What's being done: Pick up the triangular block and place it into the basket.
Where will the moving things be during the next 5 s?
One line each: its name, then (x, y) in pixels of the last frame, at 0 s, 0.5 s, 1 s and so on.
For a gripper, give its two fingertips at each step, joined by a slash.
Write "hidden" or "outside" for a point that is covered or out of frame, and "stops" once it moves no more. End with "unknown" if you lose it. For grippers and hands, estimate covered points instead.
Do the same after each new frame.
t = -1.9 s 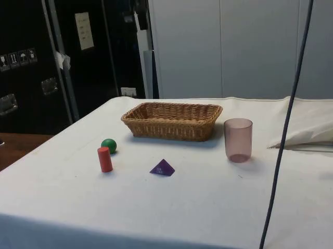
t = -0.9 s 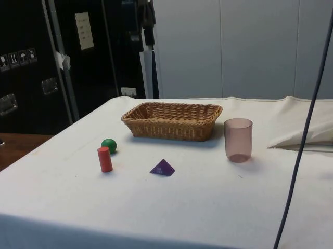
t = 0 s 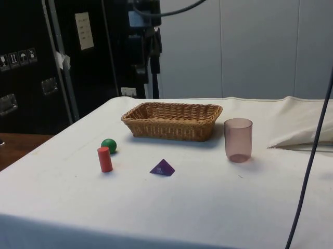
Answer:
gripper: (143, 83)/(156, 73) (148, 101)/(160, 89) (147, 116)/(161, 103) (149, 132)/(164, 117) (151, 147)/(166, 131) (153, 155)/(167, 139) (154, 161)/(168, 144) (155, 168)/(168, 150) (155, 170)/(169, 152) (156, 170)/(168, 154) (157, 170)/(166, 157)

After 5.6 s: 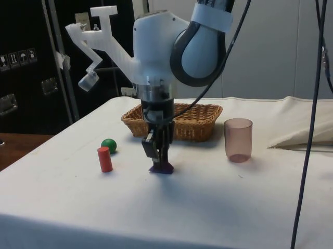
purple triangular block: (162, 167) (157, 147) (153, 129) (150, 114) (148, 101) (153, 94) (160, 94) (167, 96) (170, 105) (173, 114) (176, 111)
gripper: (158, 169)/(164, 161) (153, 149)/(160, 142) (149, 131)/(156, 126) (145, 115)/(153, 110) (143, 103)/(151, 98) (148, 96)/(156, 92) (156, 96)/(163, 92) (163, 98)/(169, 94) (166, 107)/(172, 103) (169, 116)/(175, 111) (166, 117)/(177, 107)

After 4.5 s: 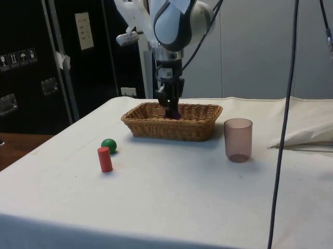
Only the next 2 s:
purple triangular block: (173, 114) (176, 111) (177, 108) (178, 109) (180, 118)

